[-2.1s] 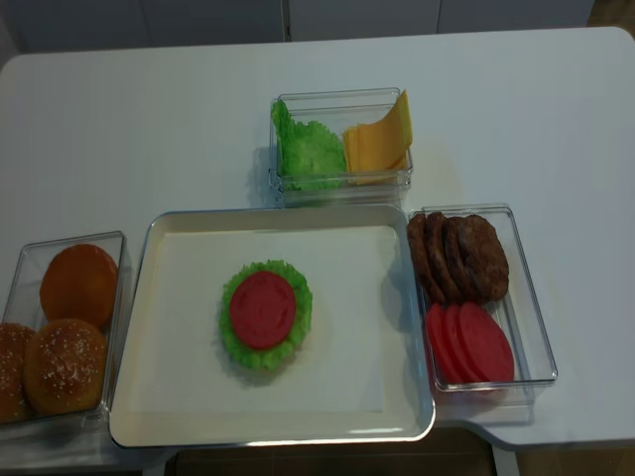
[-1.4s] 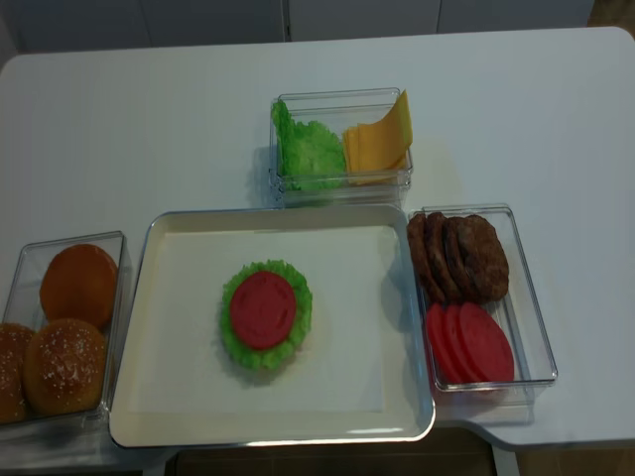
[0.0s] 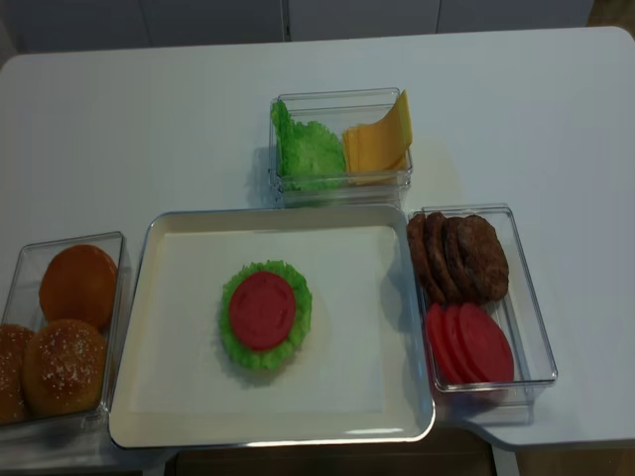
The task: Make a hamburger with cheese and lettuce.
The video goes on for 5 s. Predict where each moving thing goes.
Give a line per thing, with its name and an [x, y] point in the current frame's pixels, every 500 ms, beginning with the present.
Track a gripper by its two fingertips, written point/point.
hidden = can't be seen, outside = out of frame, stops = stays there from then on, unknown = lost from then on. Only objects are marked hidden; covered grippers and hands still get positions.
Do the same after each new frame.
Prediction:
black robot gripper: outside outside [518, 222]/[546, 213] [456, 233]/[488, 222] [394, 243]/[430, 231] [392, 248]/[427, 236] [395, 248]/[430, 236] [399, 246]/[429, 236] [404, 244]/[425, 236] [409, 242]/[421, 237] [410, 237]/[422, 232]

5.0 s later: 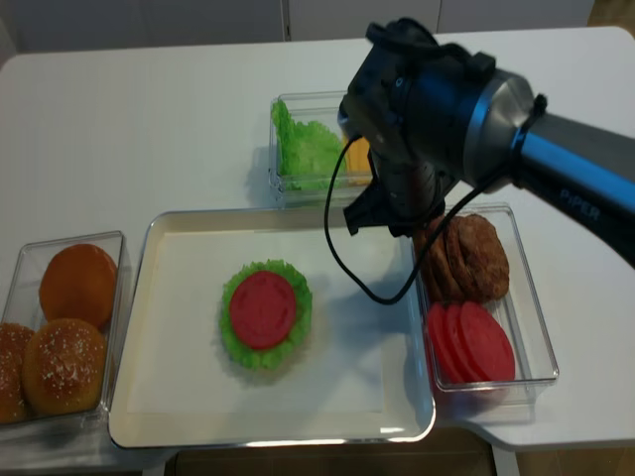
brown burger patty: [428, 255] [427, 242] [427, 227] [399, 238] [354, 246] [312, 244] [288, 262] [279, 269] [279, 270] stops
black robot gripper: [410, 238]/[422, 233] [412, 219]/[425, 214] [416, 195]/[431, 191] [388, 211]/[404, 206] [339, 228]/[356, 221] [294, 233]/[311, 223] [268, 256]/[285, 243] [258, 265]/[274, 250] [257, 268]/[271, 253] [255, 273]/[269, 258] [253, 276]/[267, 260]

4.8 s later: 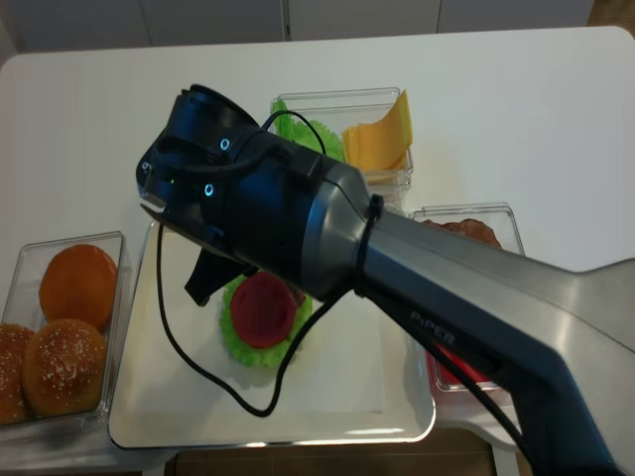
brown burger patty: [279, 275] [277, 277] [273, 280] [271, 284] [270, 290] [271, 295] [266, 312] stops
black robot gripper: [255, 273]/[269, 258] [249, 282]/[264, 265] [244, 292]/[258, 273] [239, 299]/[253, 280] [237, 310]/[251, 290] [228, 321]/[257, 283] [226, 325]/[256, 284] [223, 335]/[252, 292] [332, 227]/[367, 202] [452, 176]/[493, 163] [562, 205]/[608, 199]

